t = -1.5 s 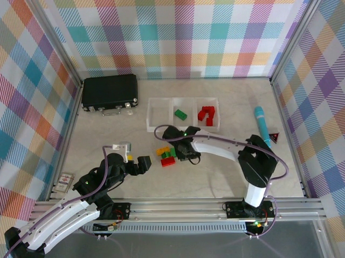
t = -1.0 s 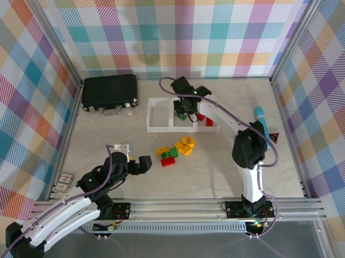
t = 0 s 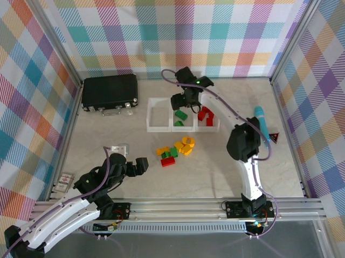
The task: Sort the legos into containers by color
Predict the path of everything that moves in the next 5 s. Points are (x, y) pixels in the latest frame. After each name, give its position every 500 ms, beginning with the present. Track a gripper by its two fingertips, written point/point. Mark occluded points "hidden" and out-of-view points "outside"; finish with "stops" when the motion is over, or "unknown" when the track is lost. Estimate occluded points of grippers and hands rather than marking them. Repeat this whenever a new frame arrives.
long red lego brick: (168, 161) hidden hidden hidden hidden (168, 161) hidden hidden hidden hidden (186, 133)
robot's left gripper: (127, 160)/(145, 160) (135, 158)/(153, 160) (175, 157)/(187, 173) (167, 164)/(170, 179) (163, 158)/(168, 171) (163, 151)/(169, 163) (161, 153)/(168, 164) (161, 157)/(168, 167) (162, 161)/(167, 168) (163, 163)/(166, 167) (179, 132)/(183, 137)
robot's right gripper: (177, 106)/(191, 103) (196, 126)/(212, 123) (214, 140)/(232, 139) (221, 147)/(240, 146) (220, 149)/(239, 149) (220, 150)/(238, 150) (219, 151)/(238, 150) (219, 151)/(238, 150) (219, 151)/(238, 150) (220, 151)/(238, 150) (228, 148)/(247, 150)

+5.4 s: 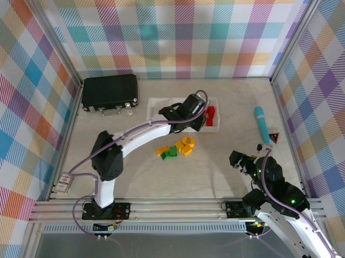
robot's left gripper: (197, 117)/(202, 120) (205, 117)/(210, 119) (204, 116)/(213, 118) (201, 108)/(216, 113) (177, 85)/(199, 91) (152, 127)/(170, 137) (160, 144)/(177, 148) (167, 148)/(180, 149) (168, 150)/(179, 150) stops
robot's right gripper: (234, 152)/(250, 156) (232, 153)/(248, 158) (231, 154)/(248, 158) (231, 154)/(248, 159) (228, 152)/(245, 157) (216, 147)/(233, 152) (222, 145)/(239, 150) (223, 147)/(240, 152) stops

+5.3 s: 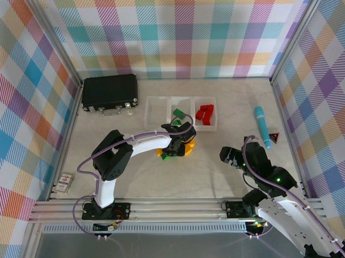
robot's left gripper: (169, 152)/(178, 152) (169, 151)/(177, 152) (171, 151)/(176, 152) (170, 139)/(176, 139) (177, 113)/(183, 114) (180, 110)/(186, 110) (178, 108)/(189, 108) (166, 101)/(182, 102) (145, 133)/(161, 133) (144, 158)/(160, 155) (153, 161)/(168, 158)
robot's right gripper: (224, 150)/(241, 155) (224, 151)/(241, 156) (224, 151)/(241, 156) (224, 151)/(241, 156) (224, 150)/(241, 155) (226, 150)/(243, 156) (229, 153)/(246, 159) (223, 153)/(240, 159) (216, 152)/(233, 157) (214, 153)/(230, 158) (216, 154)/(233, 160)

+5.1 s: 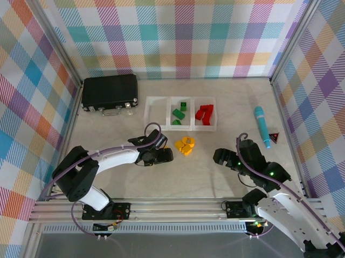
robot's left gripper: (155, 161)/(169, 158) (157, 159)/(171, 156) (157, 159)/(169, 156) (157, 159)/(166, 157) (159, 158)/(166, 157) (169, 137)/(175, 136) (177, 110)/(183, 109) (174, 111)/(185, 110) (170, 100)/(189, 98) (150, 121)/(169, 124) (166, 130)/(176, 146)
robot's right gripper: (216, 155)/(233, 160) (216, 154)/(234, 160) (218, 155)/(236, 160) (219, 155)/(237, 161) (219, 156)/(237, 161) (219, 156)/(237, 162) (221, 157)/(239, 163) (222, 159)/(240, 165) (219, 156)/(238, 162) (218, 155)/(236, 160) (218, 152)/(237, 156)

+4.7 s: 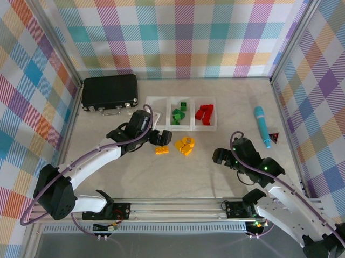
long yellow lego brick: (162, 150) (162, 150) (162, 150) (162, 150) (162, 150) (162, 150) (162, 142) (163, 130) hidden hidden (154, 117)
robot's left gripper: (152, 128)/(169, 134) (168, 133)/(172, 152) (164, 140)/(163, 157) (162, 142)/(162, 157) (161, 142)/(162, 153) (162, 147)/(162, 152) (162, 144)/(163, 148) (161, 112)/(163, 116) (153, 106)/(158, 110) (150, 101)/(159, 109) (134, 96)/(151, 102)
robot's right gripper: (217, 155)/(235, 160) (220, 152)/(239, 156) stops

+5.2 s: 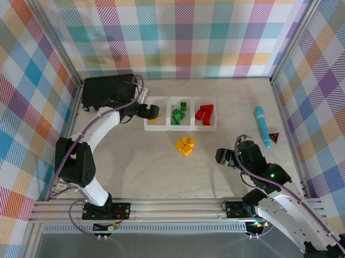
yellow square lego brick: (187, 150) (187, 150) (187, 150) (190, 149) (192, 149) stops
robot's left gripper: (140, 107)/(156, 111) (155, 132)/(172, 140) (165, 141)/(180, 151) (170, 135)/(184, 146) (171, 137)/(184, 147) (169, 143)/(180, 151) (172, 142)/(182, 150) (174, 143)/(180, 147) (167, 130)/(174, 134) (144, 102)/(152, 103) (151, 103)/(158, 103)

